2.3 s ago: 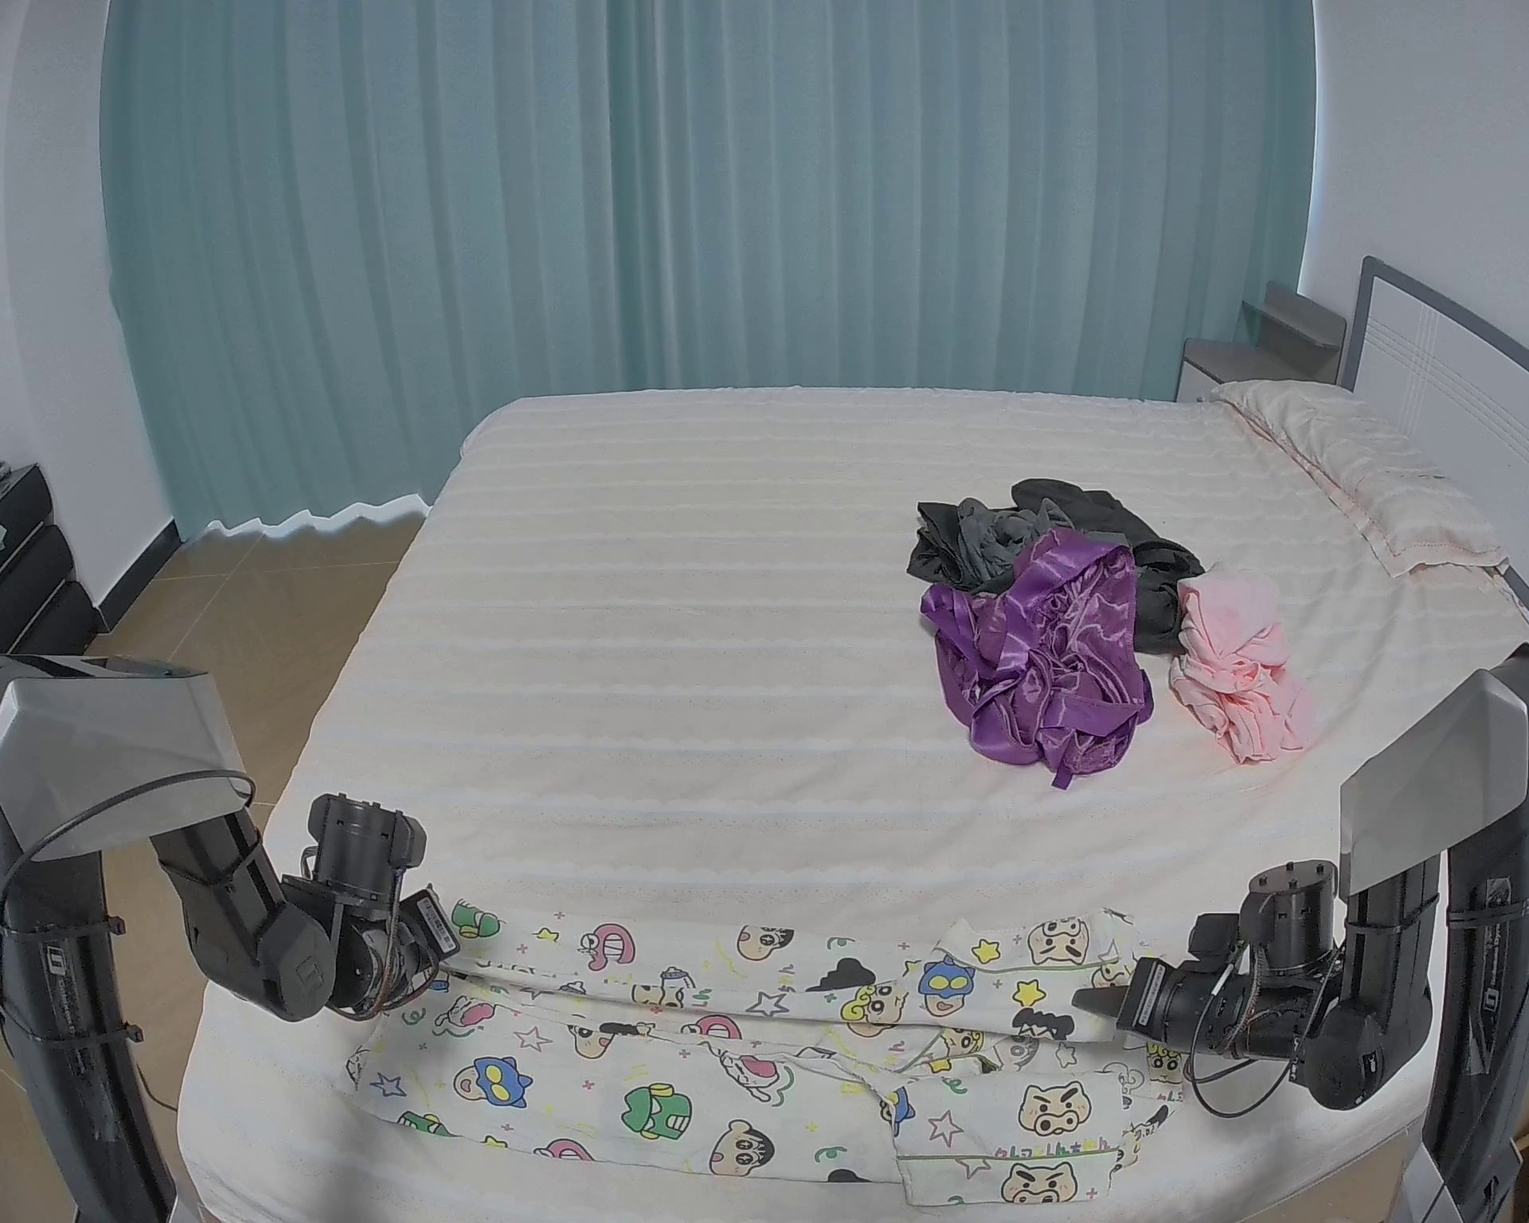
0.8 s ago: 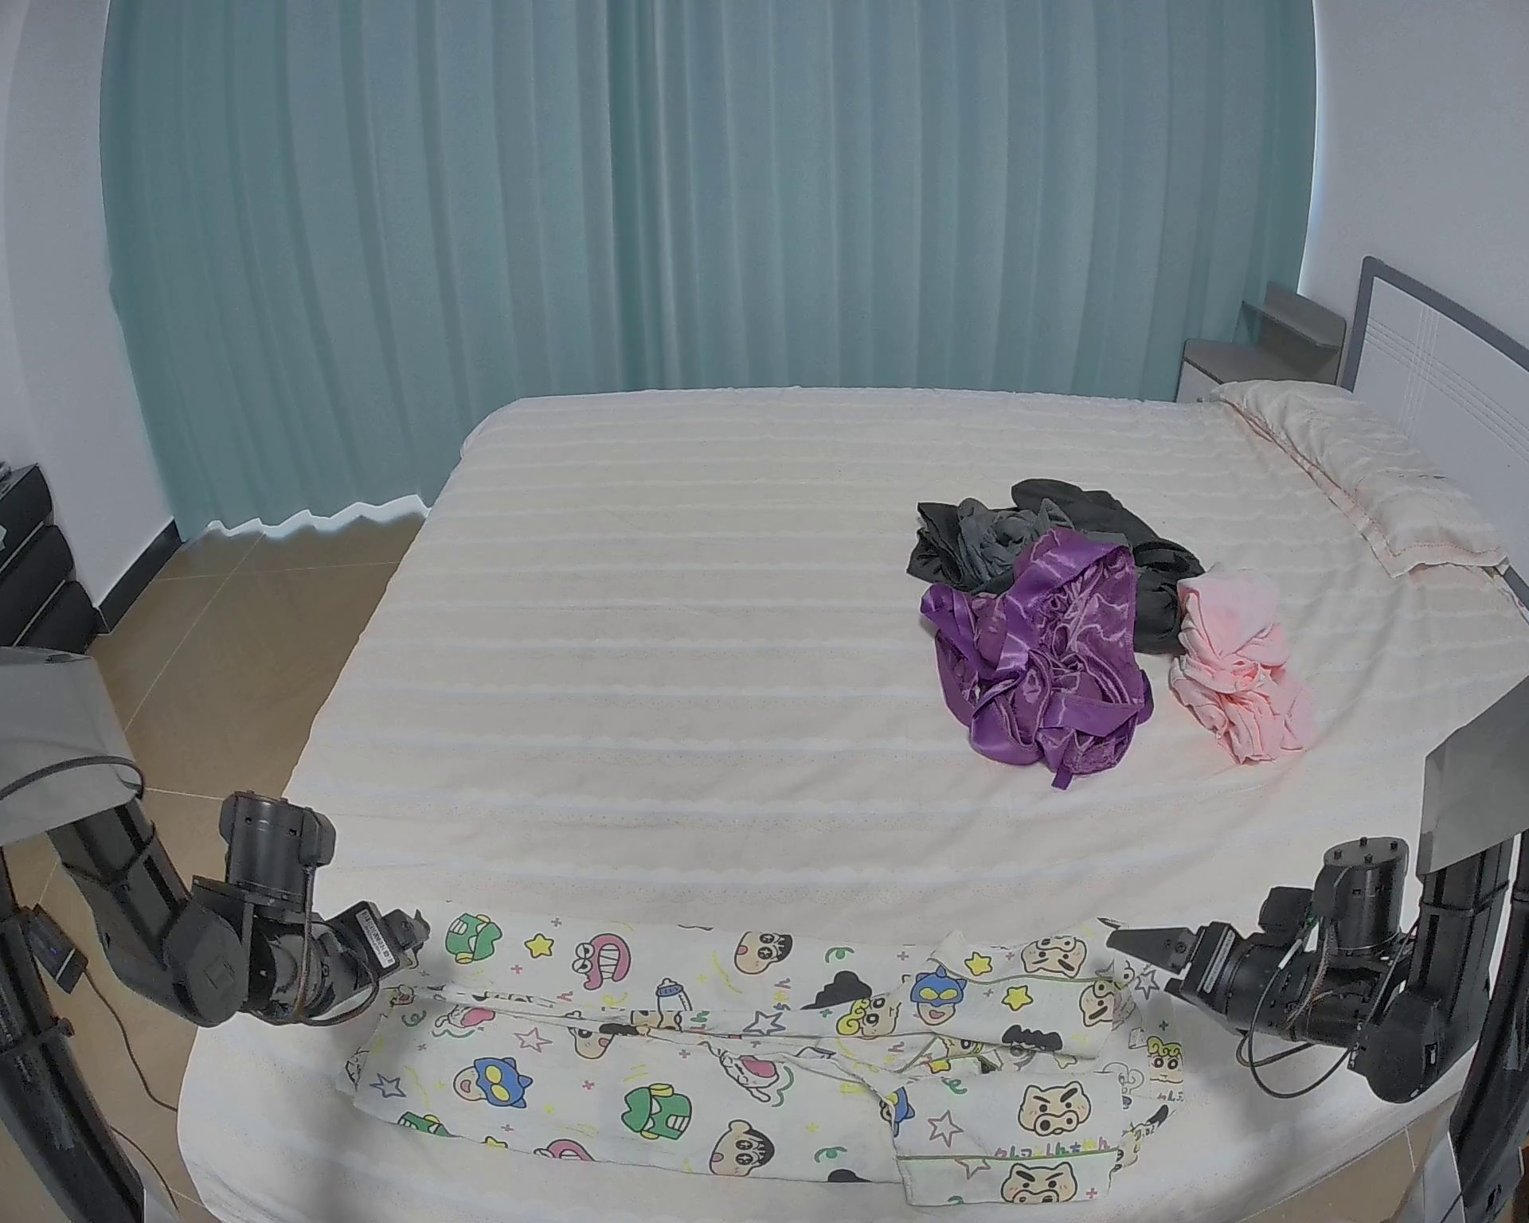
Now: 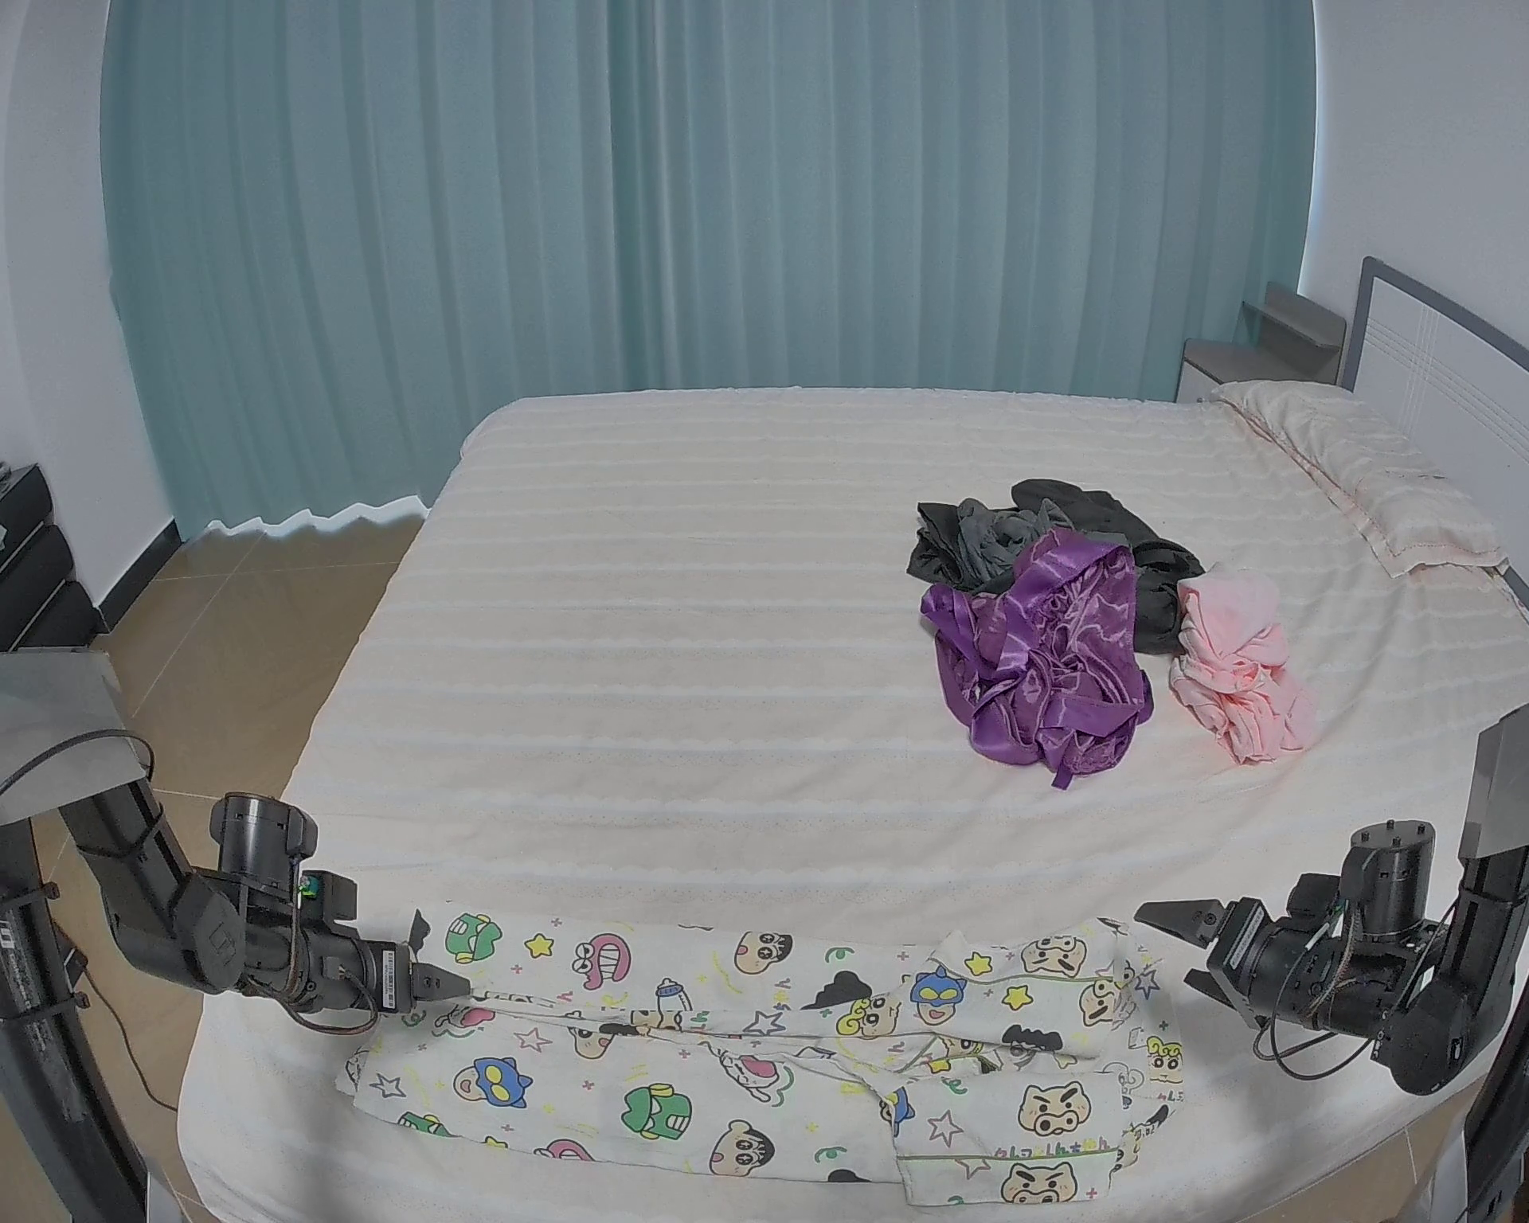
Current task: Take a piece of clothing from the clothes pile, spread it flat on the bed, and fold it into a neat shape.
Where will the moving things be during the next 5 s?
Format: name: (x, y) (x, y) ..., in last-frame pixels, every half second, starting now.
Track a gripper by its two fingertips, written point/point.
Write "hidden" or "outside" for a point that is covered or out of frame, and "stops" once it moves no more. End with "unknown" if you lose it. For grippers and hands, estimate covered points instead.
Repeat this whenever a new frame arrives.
white cartoon-print garment: (779, 1056) (779, 1056) (779, 1056) (778, 1056) (777, 1058) (757, 1055) (661, 1045) (532, 1027) (540, 1032) (607, 1050) (629, 1057)
robot's left gripper: (376, 985)/(466, 992) (383, 1007)/(473, 1015) (368, 997)/(458, 991) (387, 992)/(481, 992) (437, 1019)/(445, 1020) (399, 988)/(406, 988) (293, 946)/(299, 944) (161, 869)/(167, 867) (237, 862)/(244, 861) (479, 927)/(489, 925) (673, 983)/(685, 980)
robot's right gripper: (1141, 914)/(1189, 975) (1121, 933)/(1176, 990) (1118, 935)/(1174, 991) (1120, 934)/(1175, 991) (1124, 931)/(1179, 989) (1130, 929)/(1183, 988) (1134, 927)/(1186, 987) stops

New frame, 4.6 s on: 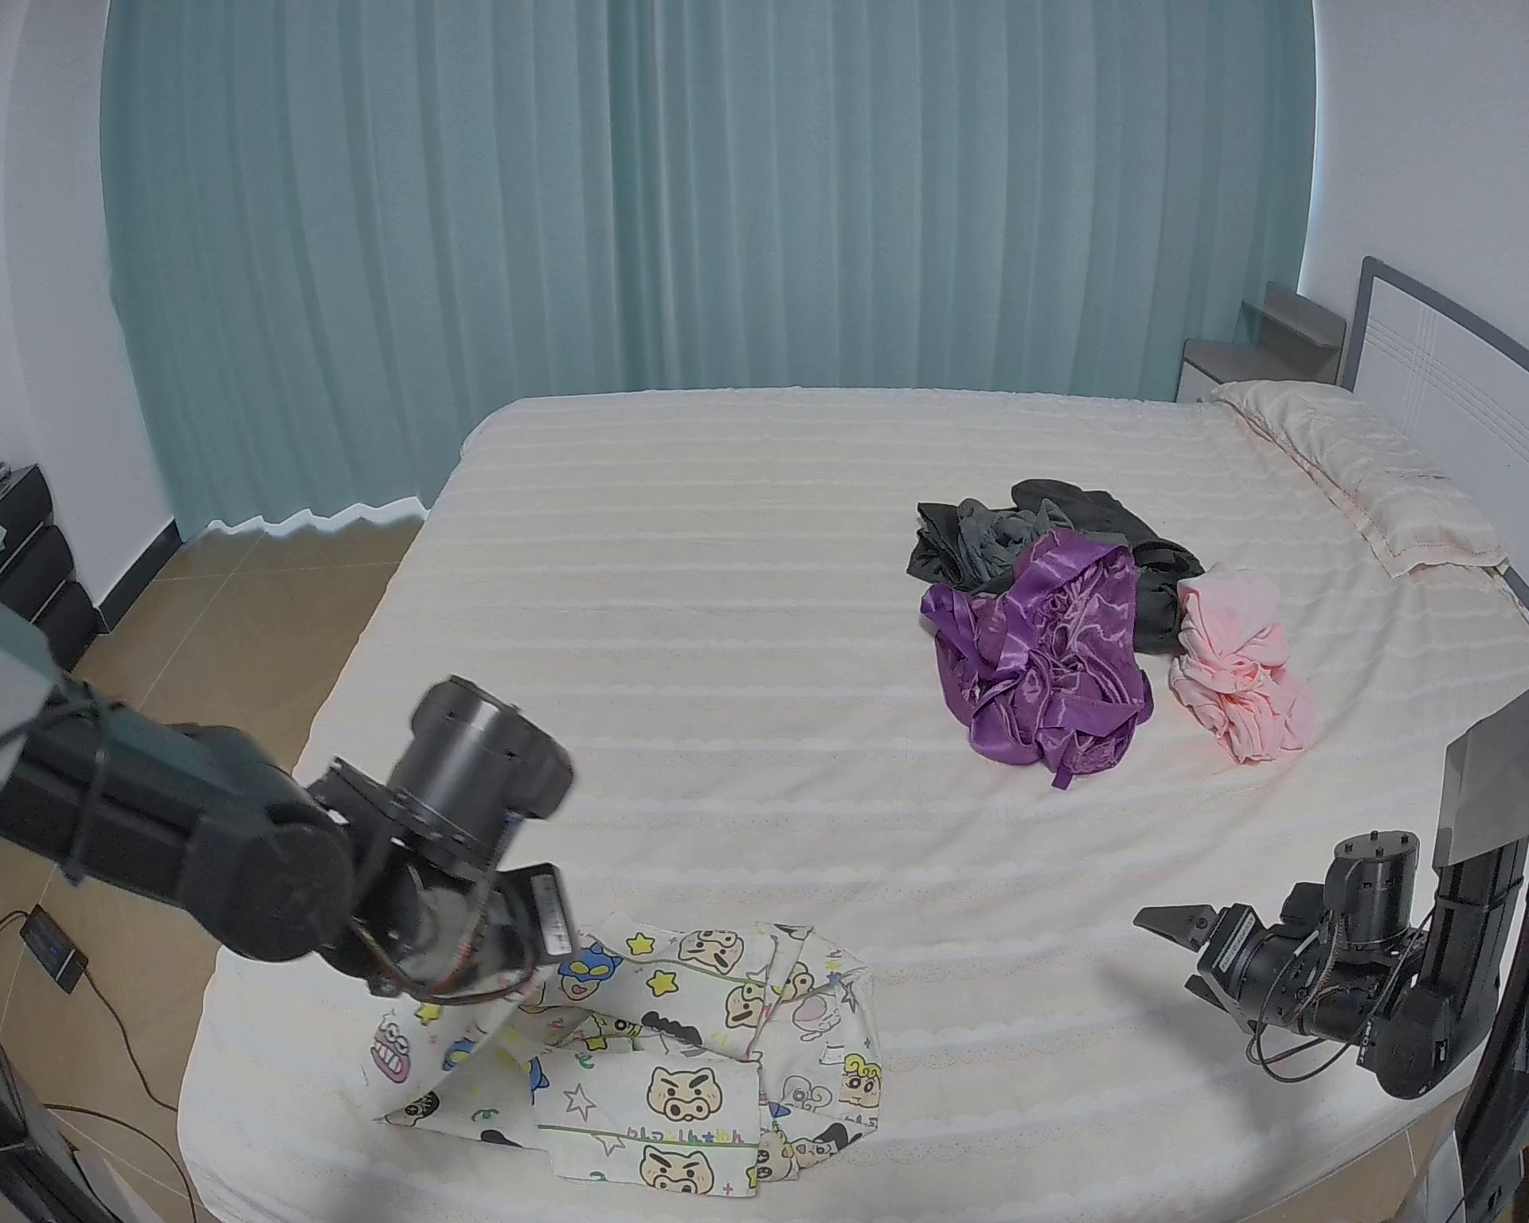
white cartoon-print garment: (621, 1053) (632, 1058) (640, 1052) (645, 1030) (648, 1011) (662, 1004) (745, 1009) (781, 1025) stops
robot's left gripper: (535, 946)/(546, 944) (684, 985)/(717, 977) (635, 994)/(785, 950) (541, 1037)/(691, 956) (432, 1051)/(536, 936) (381, 1010)/(449, 865) (377, 1010)/(444, 866) (379, 1010)/(447, 868) (385, 1014)/(456, 874) (387, 1017)/(459, 877) (392, 1027)/(467, 893)
robot's right gripper: (1141, 917)/(1190, 979) (1138, 919)/(1187, 981) (1134, 926)/(1185, 987) (1129, 931)/(1181, 990) (1065, 967)/(1131, 1013) (924, 943)/(1006, 962) (870, 957)/(964, 958) (853, 991)/(950, 977) (906, 1024)/(916, 1022) (967, 1081)/(971, 1079) (925, 1143)/(1017, 1110)

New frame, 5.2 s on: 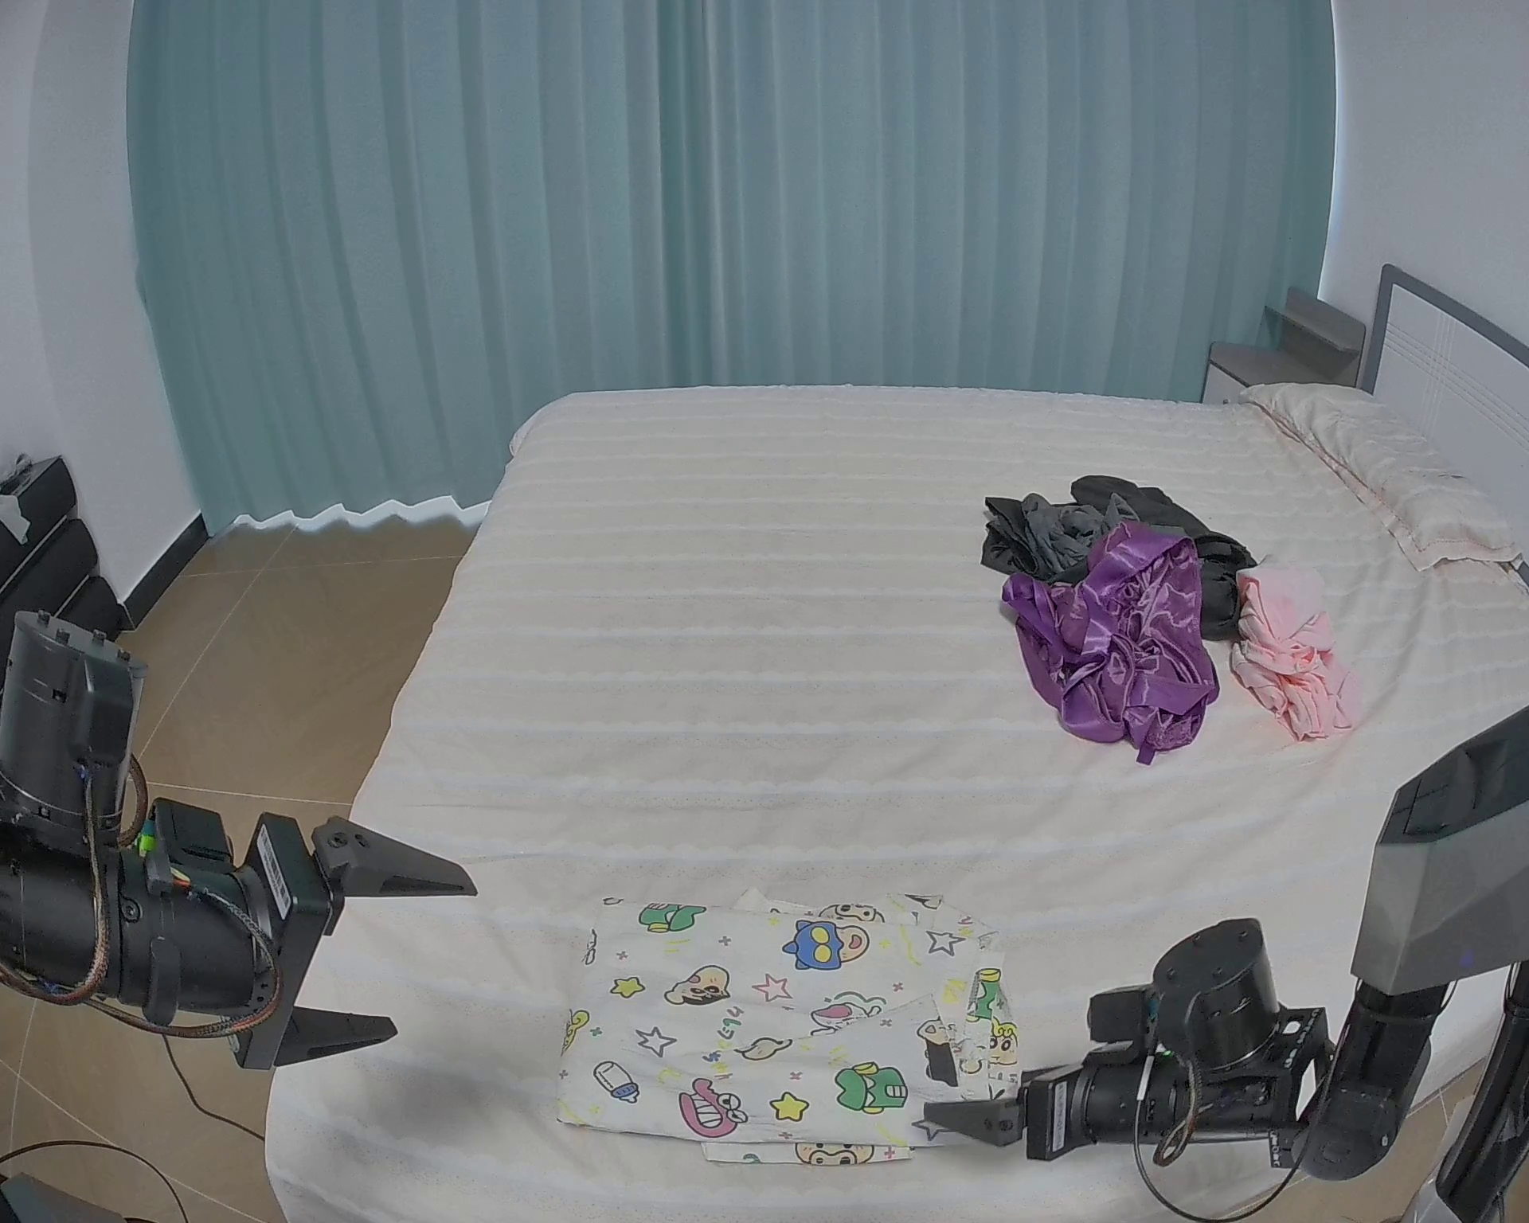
robot's left gripper: (392, 1027)/(468, 894) (392, 1026)/(468, 894) (393, 1028)/(469, 896) (394, 1029)/(471, 897) (393, 1028)/(471, 896) (394, 1029)/(472, 898) (417, 1016)/(503, 902) (476, 975)/(582, 928) (544, 997)/(648, 973) (631, 1016)/(688, 1007) (665, 990)/(677, 986)
robot's right gripper: (935, 1088)/(1030, 1061) (903, 980)/(992, 975) (893, 974)/(980, 974) (930, 928)/(937, 929) (954, 879)/(957, 880) (949, 860)/(955, 861) (957, 864)/(1035, 893) (935, 965)/(1019, 978) (887, 1004)/(974, 1007) (897, 1001)/(925, 1002) (904, 969)/(909, 970)

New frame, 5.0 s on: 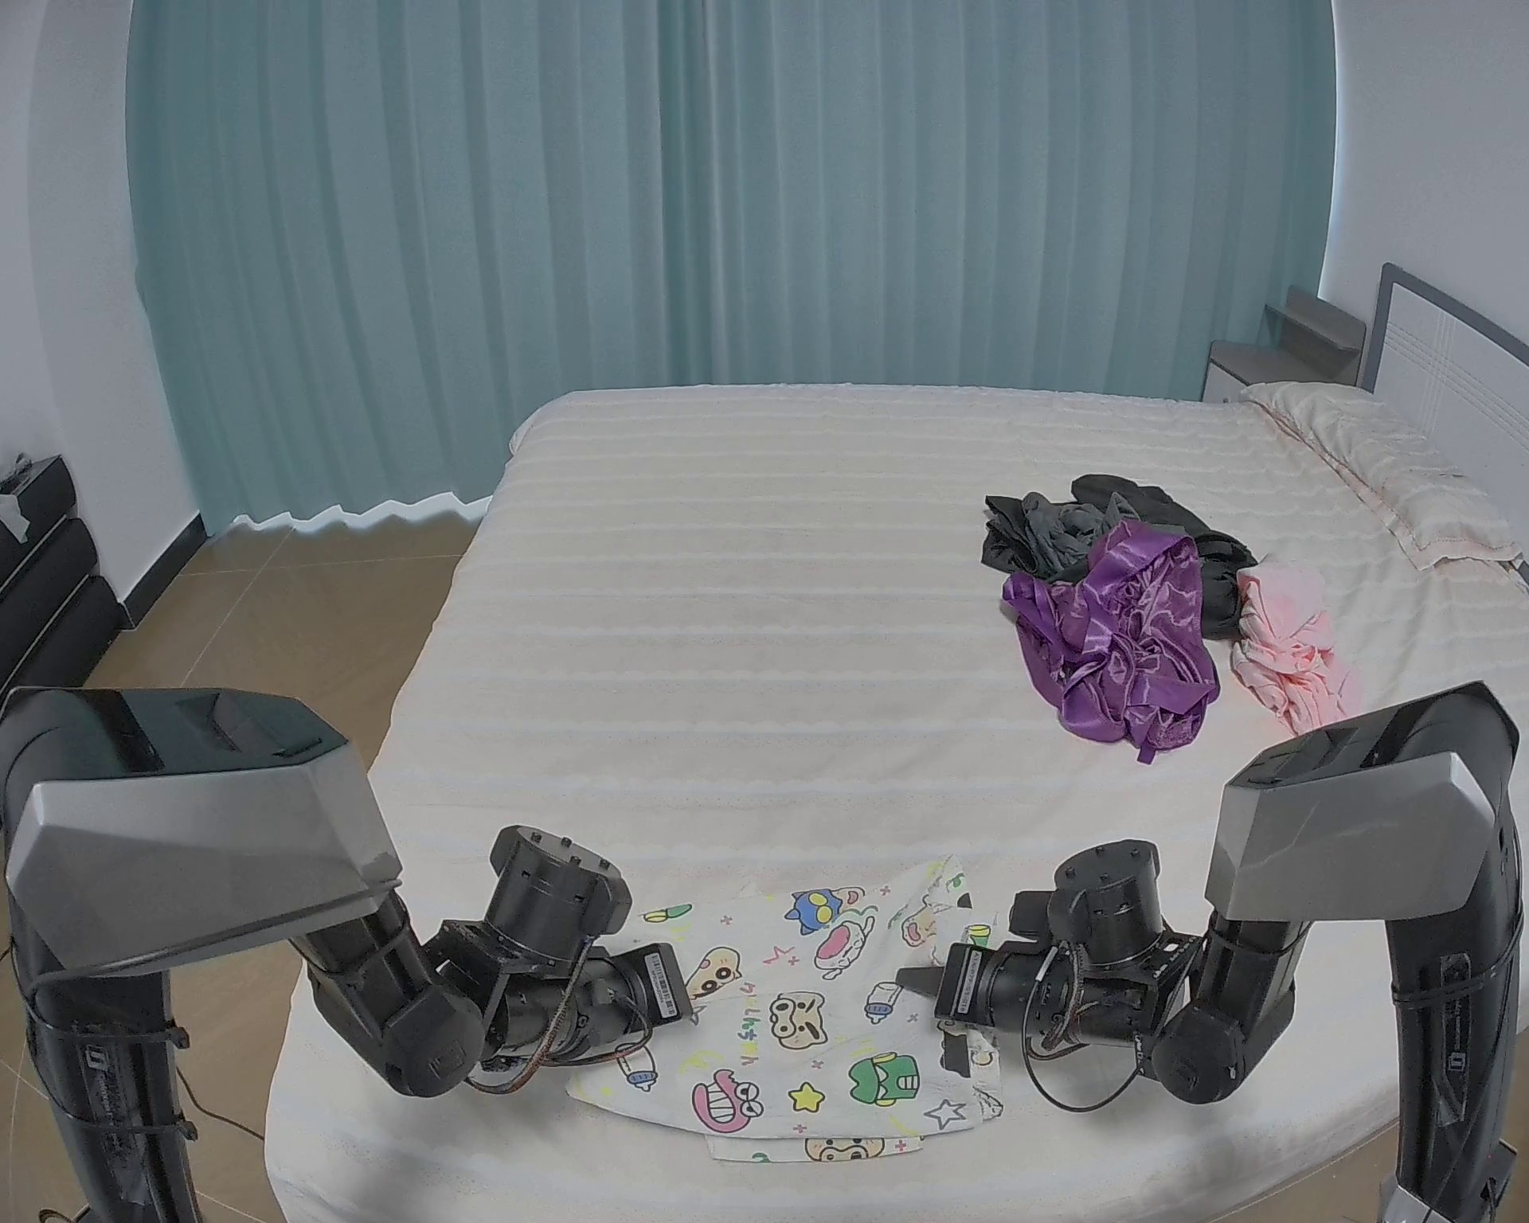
white cartoon-print garment: (796, 1015) (798, 1008) (804, 1004) (811, 999) (816, 999) (820, 1007) (824, 1015) stops
robot's left gripper: (665, 990)/(677, 986) (669, 964)/(681, 959) (669, 957)/(681, 952) (679, 960)/(691, 956) (682, 956)/(694, 951) (682, 961)/(694, 957) (677, 973)/(689, 968) (669, 994)/(679, 991) (581, 1007)/(682, 963) (567, 957)/(643, 885) (564, 954)/(639, 880)
robot's right gripper: (904, 969)/(909, 970) (921, 970)/(926, 972) (933, 961)/(938, 962) (946, 949)/(950, 951) (952, 944)/(956, 946) (961, 940)/(965, 942) (967, 946)/(972, 948) (970, 964)/(978, 966) (980, 939)/(1052, 959) (972, 1031)/(1051, 1022) (950, 1092)/(1030, 1076)

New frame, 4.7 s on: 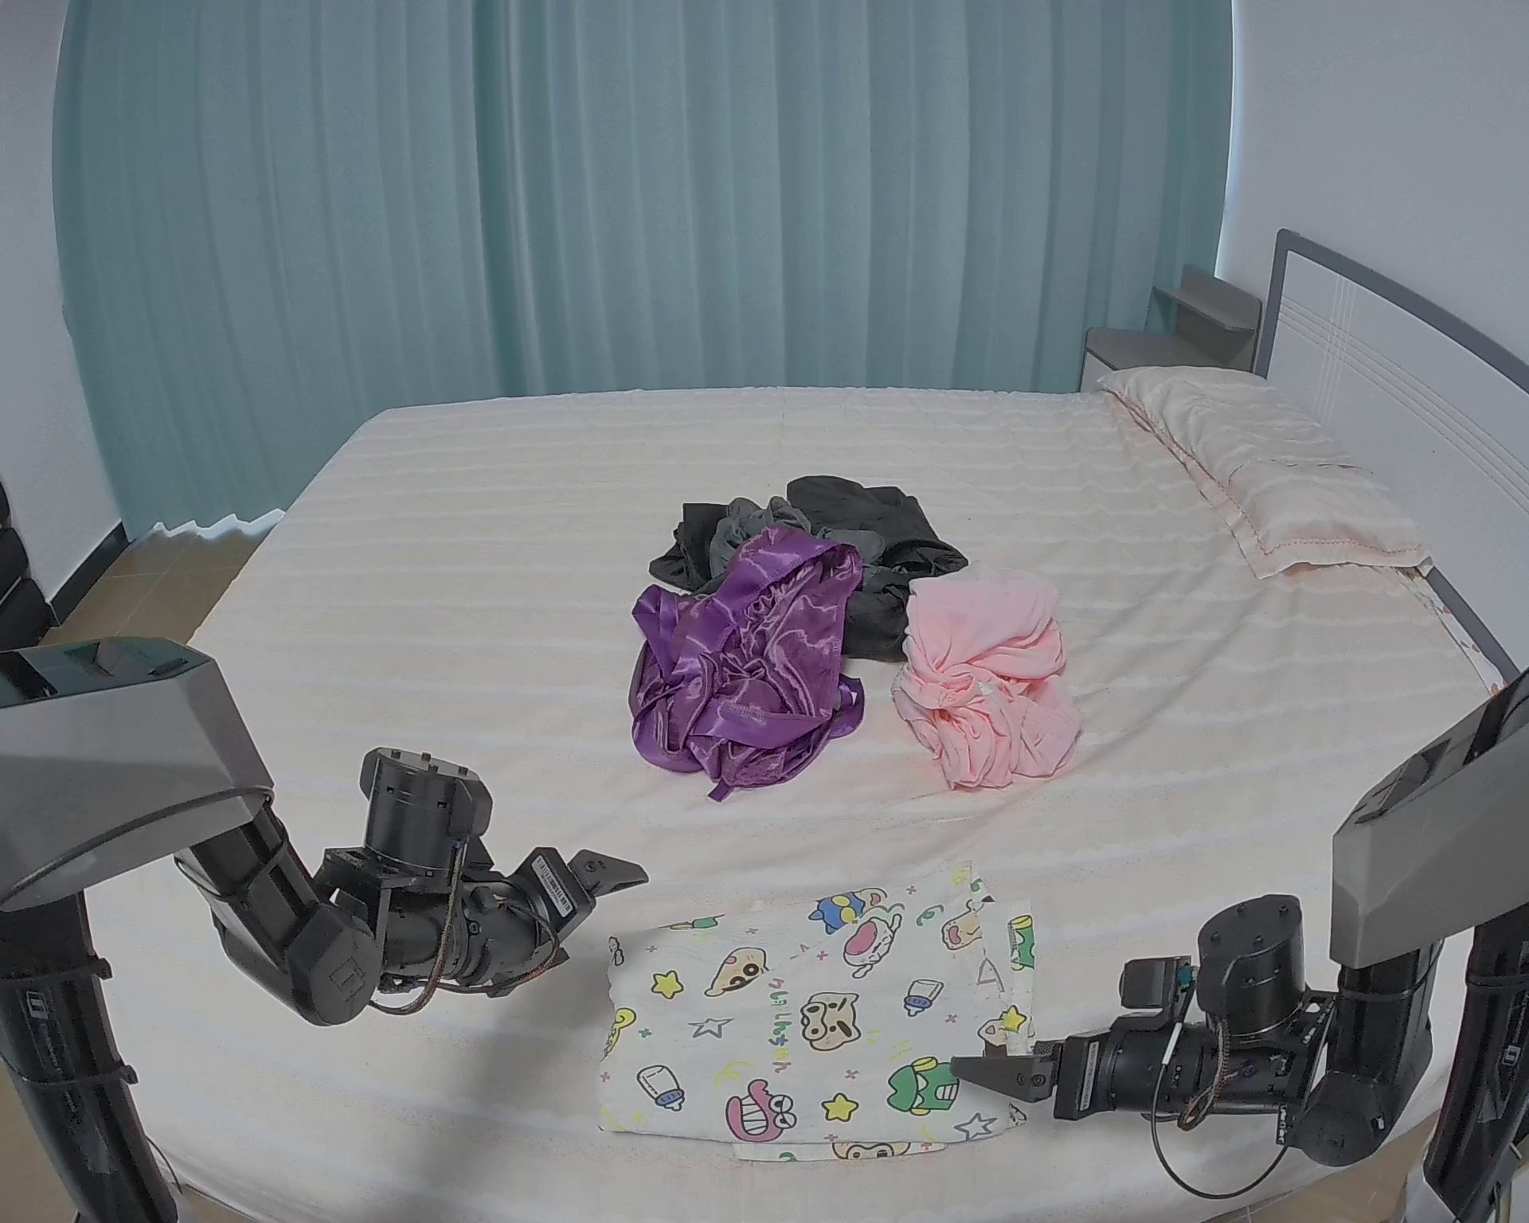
robot's left gripper: (563, 953)/(639, 880) (564, 955)/(639, 882) (564, 958)/(640, 886) (565, 959)/(640, 887) (566, 958)/(642, 886) (567, 961)/(643, 889) (567, 960)/(643, 889) (566, 960)/(642, 889) (567, 962)/(643, 891) (567, 963)/(643, 892) (516, 909)/(590, 834)
robot's right gripper: (955, 1066)/(1037, 1051) (984, 1099)/(1013, 1091) (1020, 1125)/(1024, 1124) (1007, 1095)/(1087, 1060) (984, 878)/(1065, 869) (918, 883)/(1002, 893) (906, 891)/(987, 900) (966, 888)/(969, 888) (996, 881)/(999, 882) (990, 868)/(1039, 884) (1076, 770)/(1150, 806)

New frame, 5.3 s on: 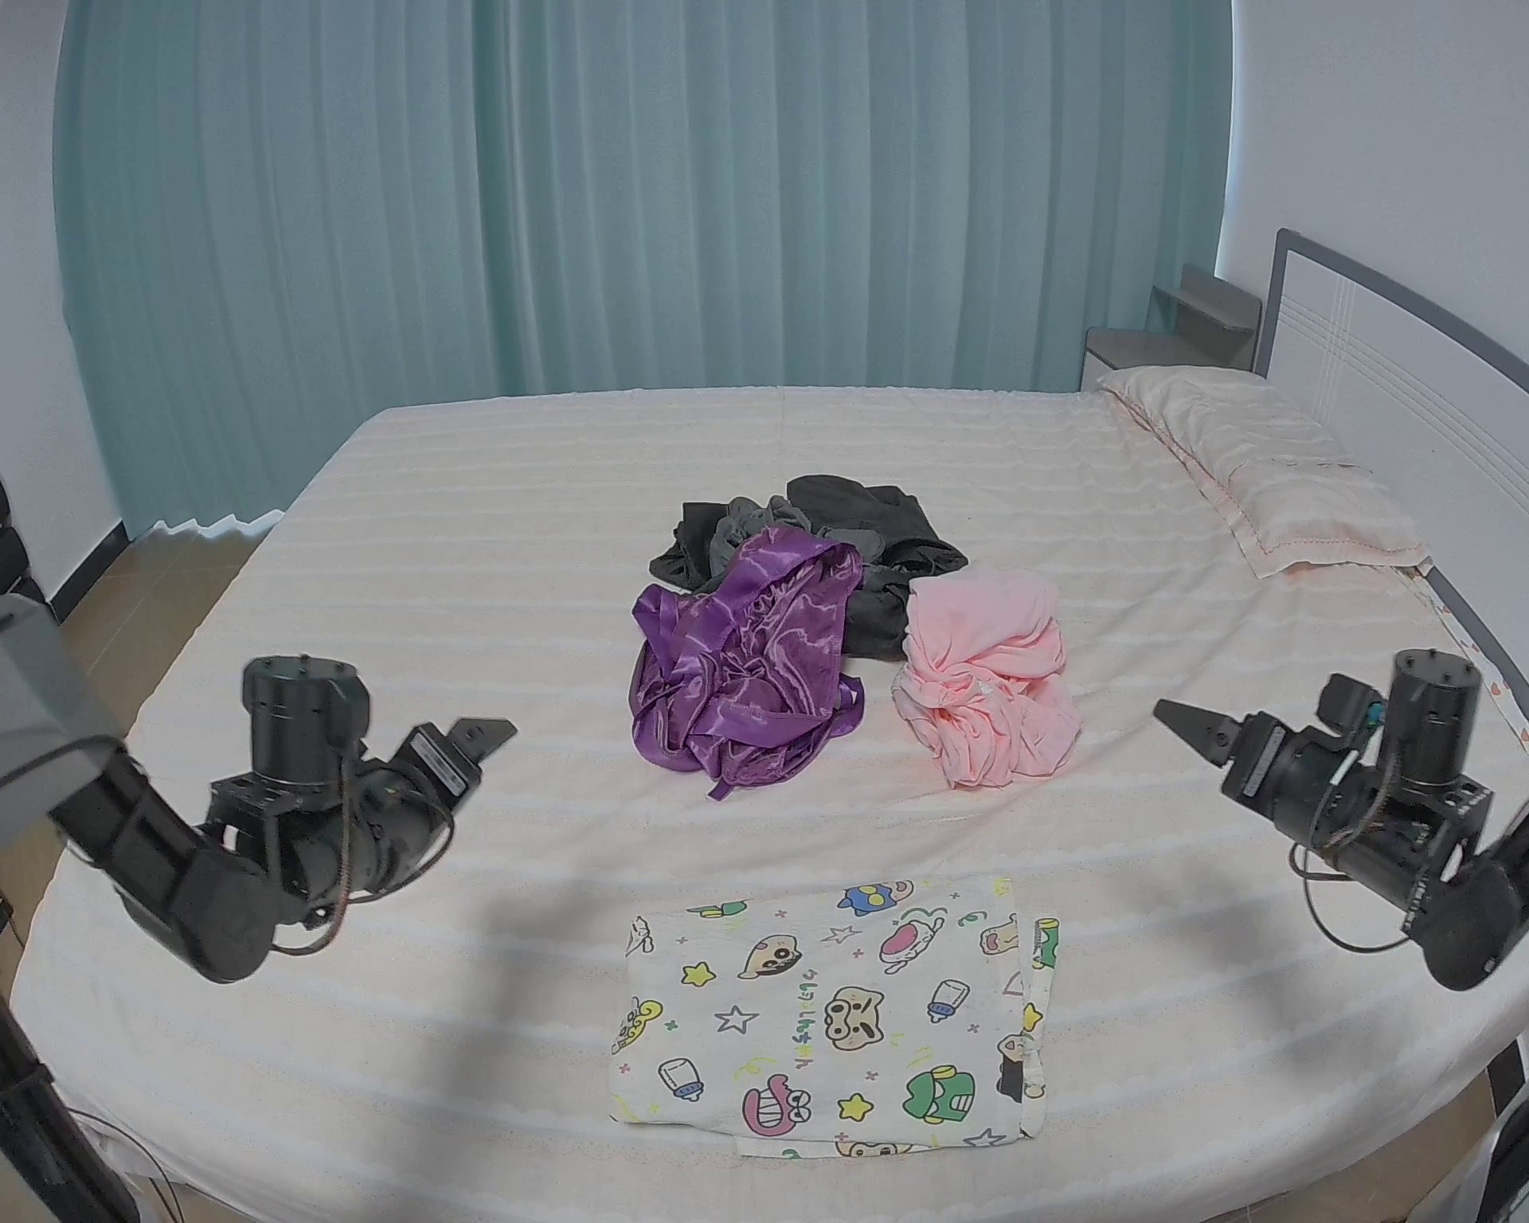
robot's left gripper: (418, 806)/(487, 716) (164, 748)/(230, 651) (11, 906)/(63, 850) outside/(26, 955) outside/(85, 1002) (37, 999)/(135, 1038) (46, 1001)/(148, 1048) (37, 1001)/(136, 1039) (62, 1015)/(167, 1065) stops
robot's right gripper: (1182, 703)/(1251, 746) (1348, 819)/(1406, 832) (1388, 1029)/(1448, 995) (1423, 1031)/(1508, 964) (1444, 1016)/outside (1412, 1057)/(1500, 982) (1422, 1048)/(1507, 974) (1418, 1054)/(1513, 963) (1405, 1068)/(1491, 980) (1428, 1045)/(1502, 975) (1433, 1043)/(1499, 976)

